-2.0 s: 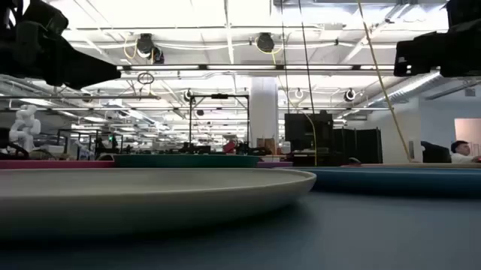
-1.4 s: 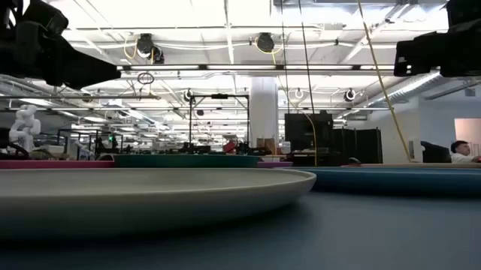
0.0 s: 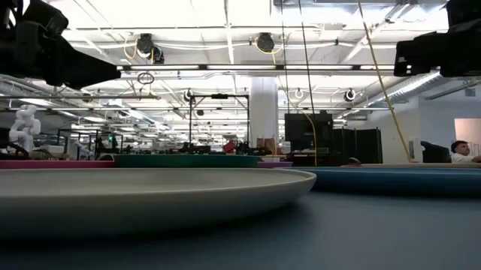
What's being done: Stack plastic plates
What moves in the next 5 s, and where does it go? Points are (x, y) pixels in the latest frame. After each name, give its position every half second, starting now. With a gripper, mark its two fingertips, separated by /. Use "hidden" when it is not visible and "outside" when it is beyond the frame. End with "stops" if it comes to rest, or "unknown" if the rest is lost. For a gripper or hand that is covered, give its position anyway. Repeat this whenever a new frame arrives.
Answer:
robot's left gripper: (120, 73)/(115, 68) (120, 72)/(115, 69) (121, 68)/(116, 52) (121, 62)/(117, 42) (126, 61)/(126, 44) (129, 37)/(127, 17) (156, 42)/(159, 27) (169, 68)/(167, 60) (126, 79)/(101, 61) (96, 74)/(49, 44) (47, 38)/outside
robot's right gripper: (421, 56)/(406, 59) (420, 39)/(405, 50) (419, 28)/(405, 41) outside outside outside outside outside outside stops

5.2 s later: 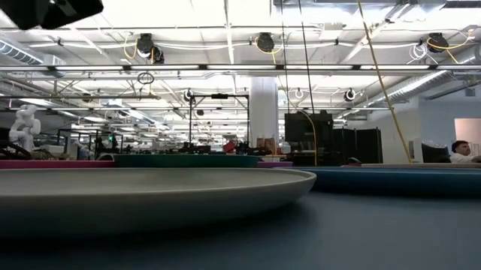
large gray plate: (135, 201) (135, 201) (135, 201) (135, 201) (135, 201) (135, 201) (135, 201) (135, 201) (128, 170) (168, 59) (282, 64)
robot's left gripper: (18, 10)/outside outside outside outside outside outside outside outside outside outside (242, 32)/(240, 32)

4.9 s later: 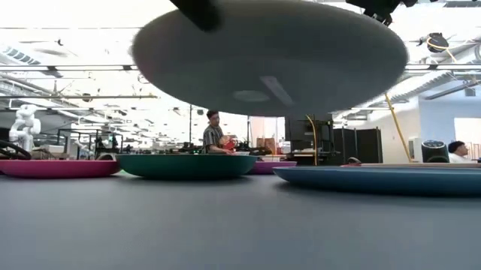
large gray plate: (270, 57) (330, 93) (356, 120) (365, 118) (388, 165) (394, 172) stops
robot's left gripper: (220, 23)/(218, 23) (297, 64)/(297, 64) (337, 87)/(337, 87) (350, 84)/(351, 84) (349, 86)/(353, 83) (249, 110)/(239, 113) (223, 89)/(215, 90) (201, 104)/(195, 106) (185, 137)/(180, 139) (196, 131)/(193, 133) (196, 159)/(192, 170)
robot's right gripper: outside outside outside outside outside outside outside/(358, 10) outside/(358, 9) outside outside outside

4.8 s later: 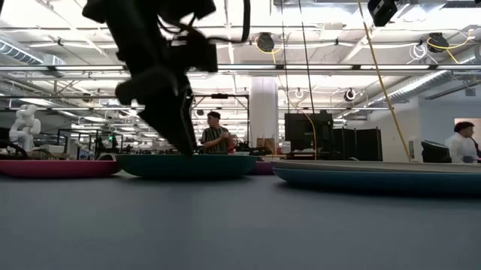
dark green plate: (187, 167) (188, 165) (189, 164) (233, 111) (290, 110) (321, 120) (337, 131) (352, 142) (364, 151) (403, 149) (403, 149)
robot's left gripper: (196, 149)/(191, 156) (195, 161)/(194, 167) (193, 161)/(193, 161) (231, 96)/(231, 97) (301, 78)/(301, 78) (312, 94)/(312, 93) (313, 94)/(312, 93) (301, 93)/(300, 93) (247, 128)/(246, 130) (257, 135)/(256, 136) (217, 52)/(215, 52)

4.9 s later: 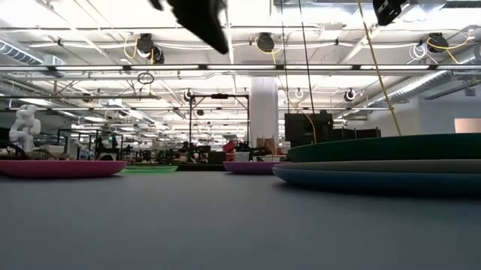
small purple plate: (260, 167) (260, 167) (260, 167) (260, 167) (260, 167) (260, 167) (260, 166) (272, 150) (301, 114) (319, 92) hidden
robot's left gripper: (227, 55)/(226, 55) (186, 59)/(184, 60) (172, 80)/(170, 80) (158, 90)/(157, 91) stops
robot's right gripper: outside outside (316, 23)/(318, 27) (287, 60)/(287, 60) (288, 134)/(289, 134) (293, 163)/(301, 164) (292, 174)/(300, 175) (288, 171)/(289, 171) (291, 122)/(291, 122) (344, 104)/(344, 104) (379, 147)/(379, 147)

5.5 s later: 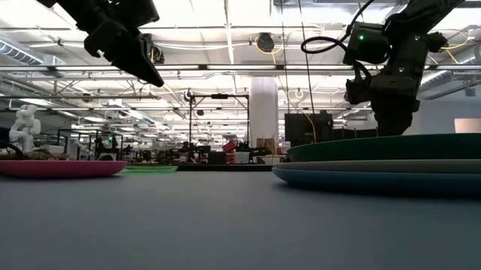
pink plate: (59, 168) (59, 168) (59, 168) (59, 168) (59, 168) (59, 168) (59, 168) (82, 160) (229, 68) (264, 74) (299, 79)
robot's left gripper: (164, 85)/(163, 85) (148, 104)/(148, 104) (111, 143)/(113, 144) (106, 152)/(109, 152) (109, 151)/(109, 151) (107, 150)/(115, 151) (101, 172)/(109, 176) (115, 162)/(115, 162) (231, 52)/(231, 52) (286, 55)/(286, 55) (311, 51)/(310, 51)
robot's right gripper: (380, 151)/(381, 154) (374, 137)/(375, 139) (354, 87)/(354, 93) (345, 64)/(345, 71) (345, 64)/(345, 70) (345, 64)/(345, 70) (345, 64)/(345, 70) (345, 64)/(345, 70) (345, 64)/(345, 70) (345, 61)/(344, 67) (346, 45)/(346, 51)

